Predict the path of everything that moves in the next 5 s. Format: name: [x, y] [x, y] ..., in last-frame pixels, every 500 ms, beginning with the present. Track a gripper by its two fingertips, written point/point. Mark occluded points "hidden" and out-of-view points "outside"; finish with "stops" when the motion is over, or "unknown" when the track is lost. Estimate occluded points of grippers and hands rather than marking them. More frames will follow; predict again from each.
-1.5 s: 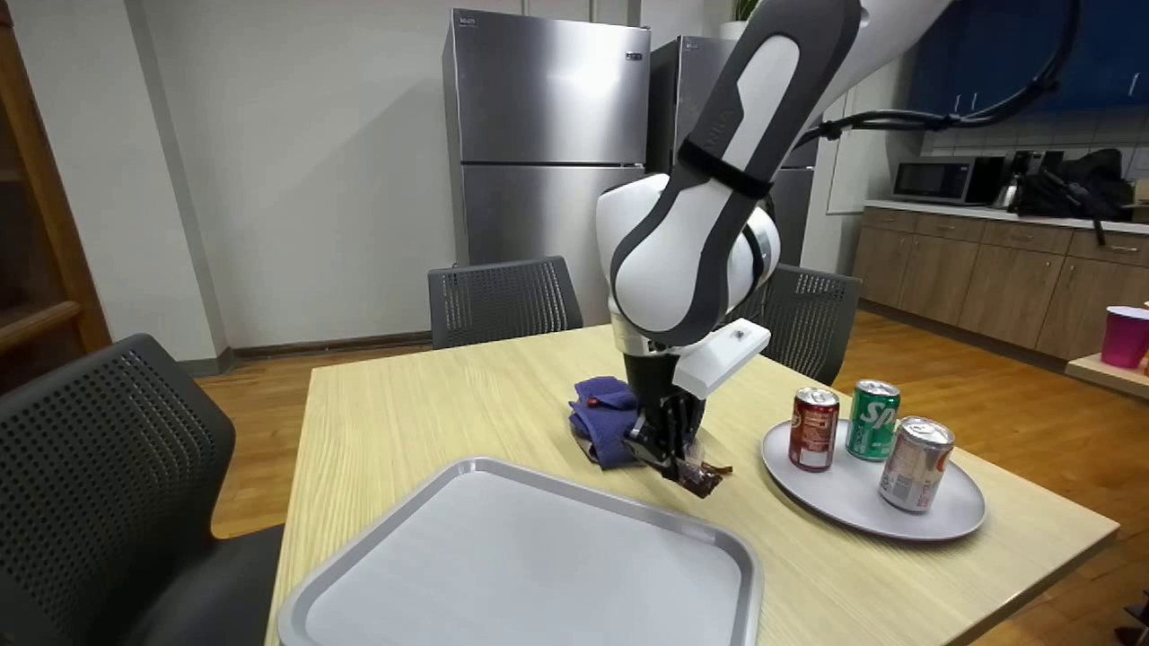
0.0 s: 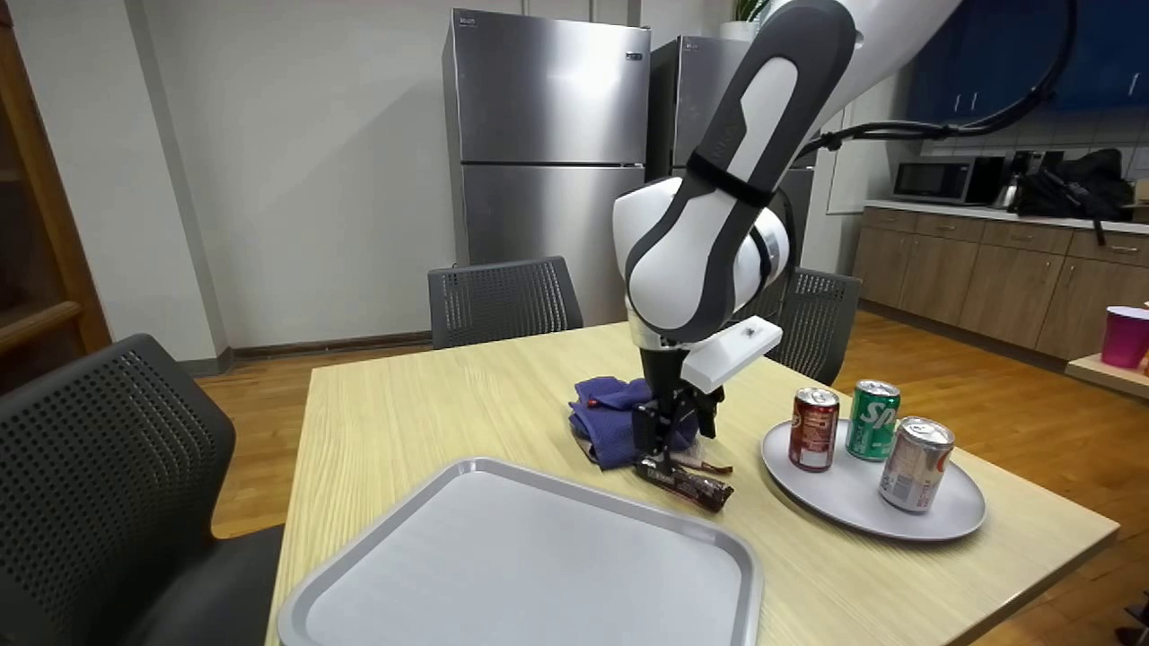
gripper: [705, 437]/[668, 473] [720, 407]/[679, 438] [750, 382]/[707, 409] [797, 373]/[752, 394] [827, 378]/[779, 397] [831, 404]/[779, 420] [851, 426]/[797, 442] [851, 423]/[797, 439] [847, 415]/[793, 430] [839, 403]/[786, 418] [827, 409]/[792, 418]

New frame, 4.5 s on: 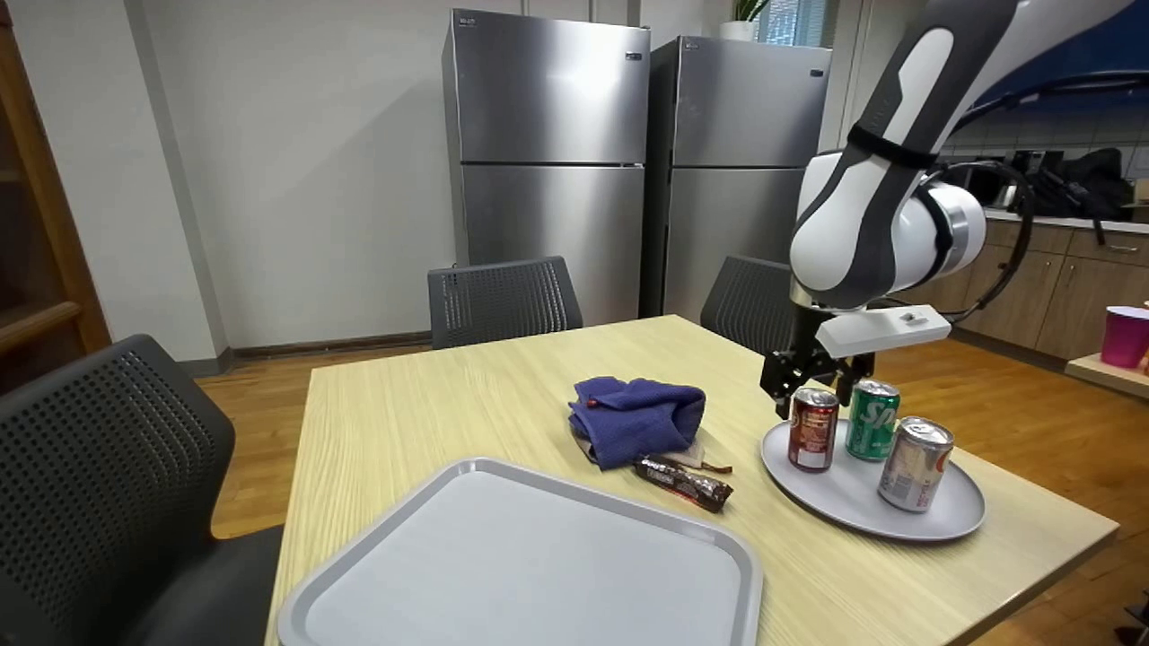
red soda can: [813, 431] [811, 431] [798, 419] [770, 399] [711, 399] [639, 413] [573, 430] [525, 448] [490, 463] [488, 471] [487, 479]
gripper: [839, 404]/[786, 418] [827, 409]/[792, 418] [817, 404]/[783, 414] [788, 374]/[753, 387] [728, 368]/[692, 386] [653, 383]/[616, 405] [578, 395]/[539, 421] [522, 411]/[482, 439] [501, 432]/[462, 459] [493, 442]/[455, 469] [507, 414]/[451, 452]

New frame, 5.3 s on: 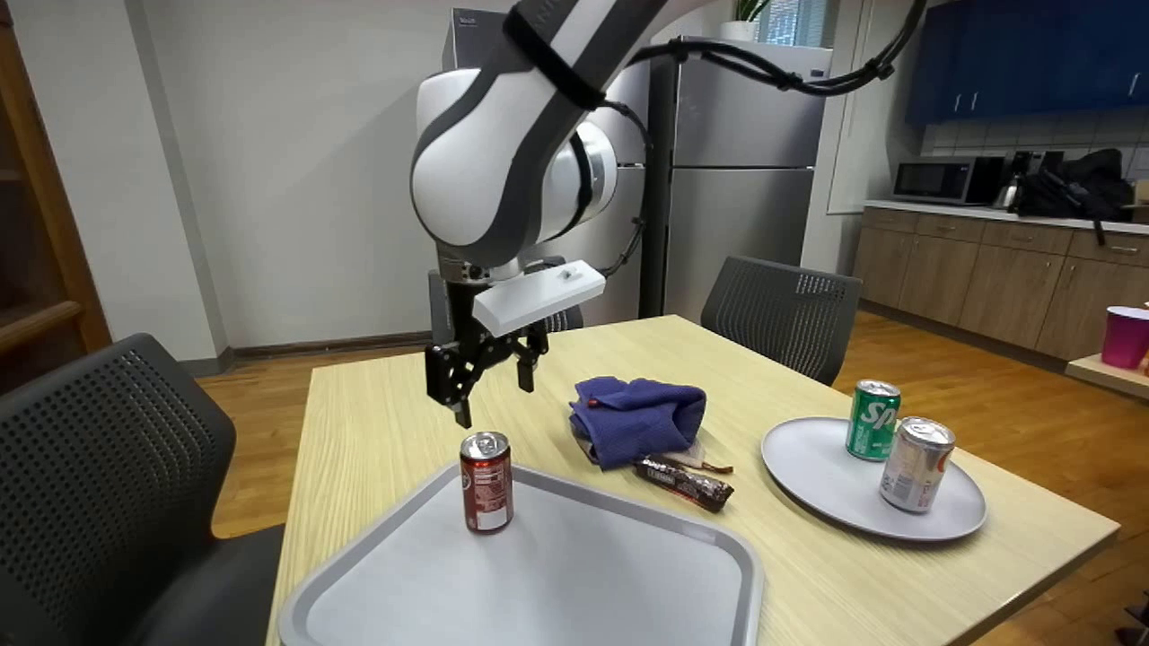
gripper: [522, 389]/[468, 423] [592, 359]/[538, 387] [685, 355]/[627, 379] [787, 360]/[724, 376] [872, 365]/[803, 374] [932, 373]/[857, 379] [982, 399]/[899, 402] [994, 419]/[907, 417] [987, 435]/[901, 431] [975, 440]/[892, 436] [952, 446]/[898, 444]

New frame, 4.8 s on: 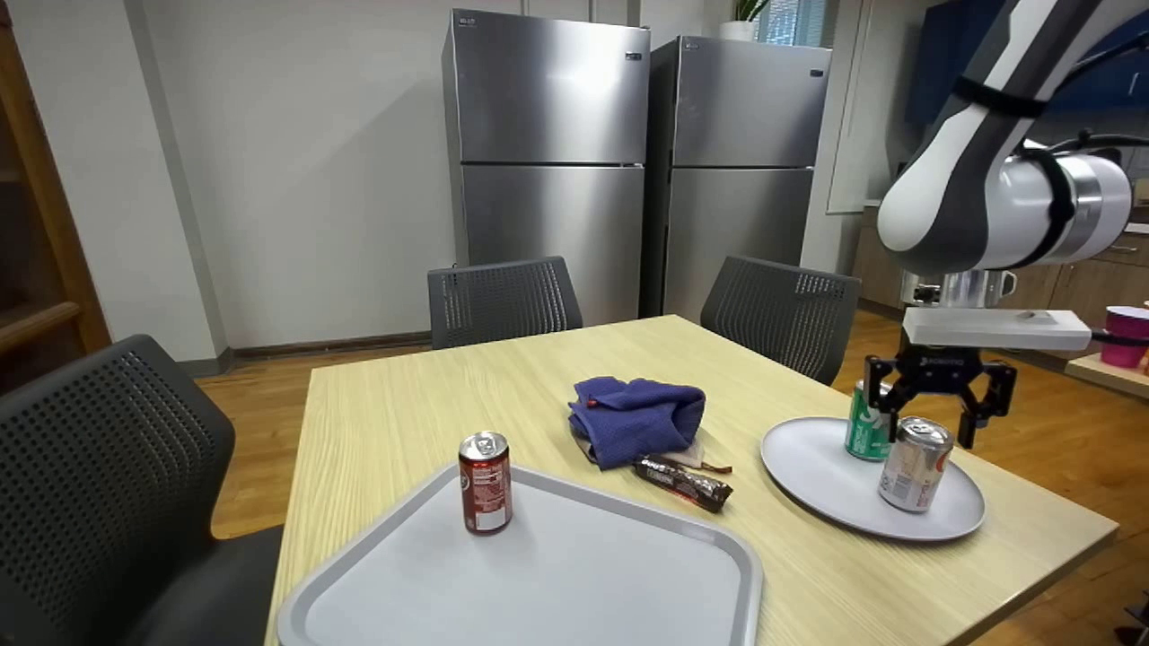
silver soda can: [916, 465] [907, 461] [866, 431] [801, 414] [721, 406] [648, 414] [606, 442] [603, 475] [609, 503] stops
gripper: [964, 444]/[894, 441] [945, 444]/[892, 442] [902, 417]/[854, 420] [839, 385]/[794, 391] [751, 379]/[707, 390] [669, 382]/[624, 396] [625, 411]/[579, 431] [626, 440]/[581, 465] [630, 467]/[587, 493] [644, 434]/[580, 468] [689, 393]/[627, 419]

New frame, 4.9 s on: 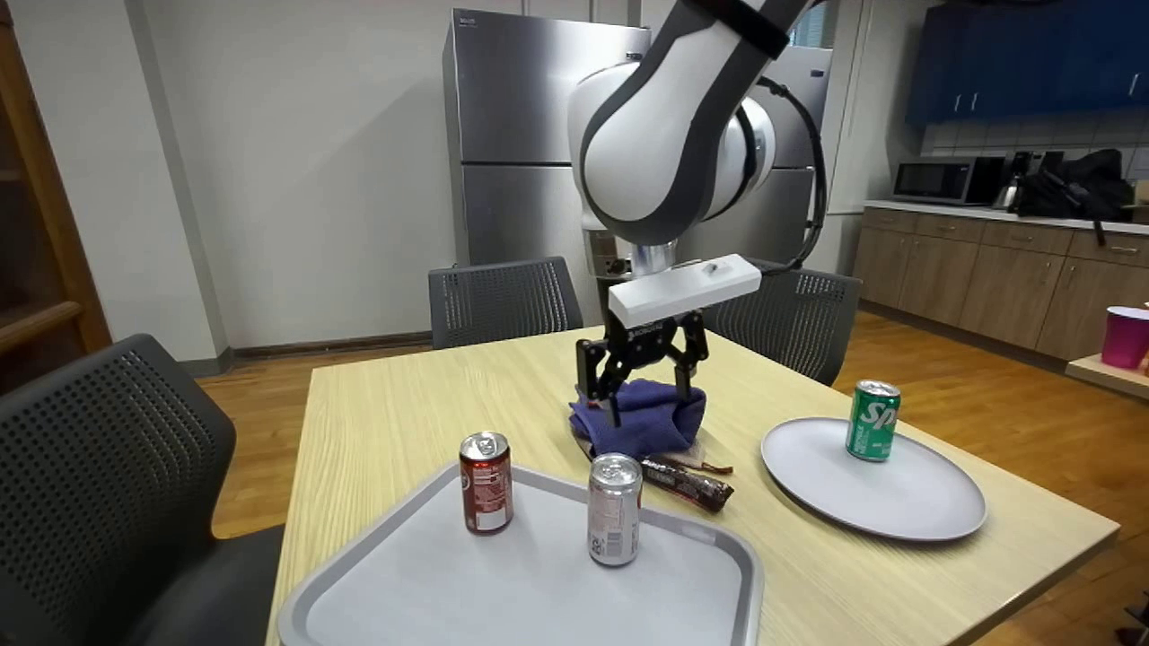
gripper: [680, 397]/[619, 423] [751, 379]/[687, 399] [839, 377]/[770, 389] [921, 377]/[846, 381] [959, 375]/[879, 374] [943, 380]/[866, 372] [919, 381]/[847, 372] [902, 390]/[834, 380] [901, 399]/[833, 389] [895, 407]/[840, 399] [889, 407]/[843, 401]

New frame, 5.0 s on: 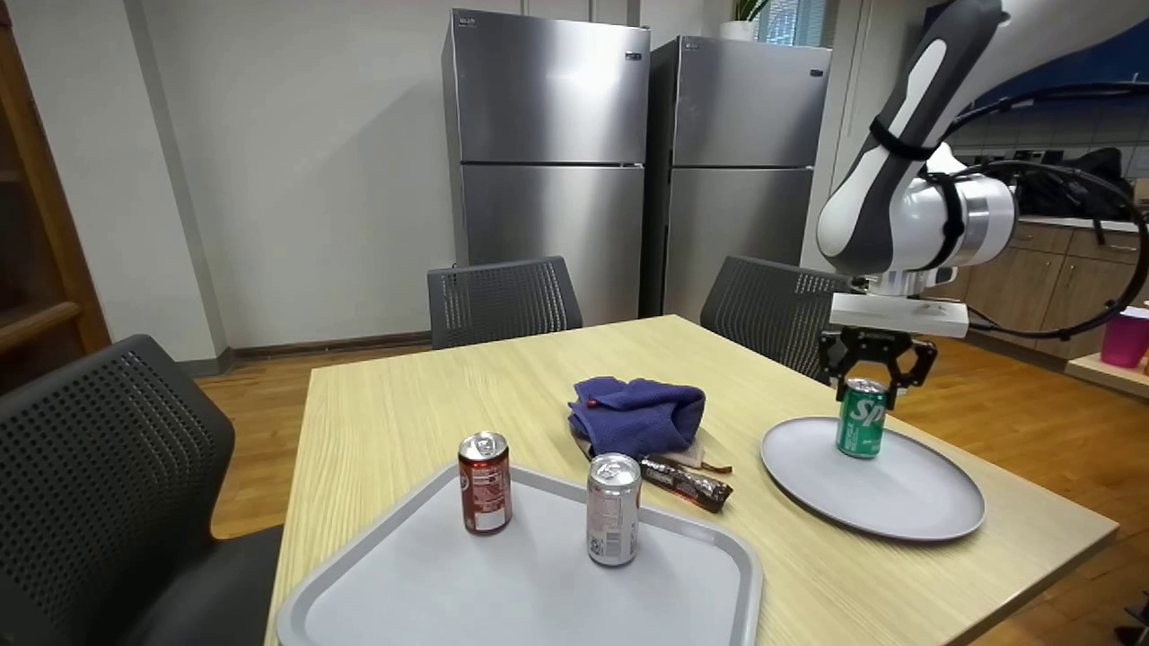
green Sprite can: [862, 418] [838, 393] [786, 366] [716, 348] [653, 348] [602, 364] [554, 388] [522, 441] [513, 503] [508, 547] [498, 566]
gripper: [889, 407]/[843, 401] [864, 382]/[819, 380] [809, 350]/[763, 353] [738, 329]/[690, 334] [674, 328]/[626, 333] [616, 335]/[564, 341] [580, 360]/[524, 369] [544, 409]/[483, 424] [541, 467]/[478, 487] [535, 513]/[473, 535] [525, 531]/[464, 550]

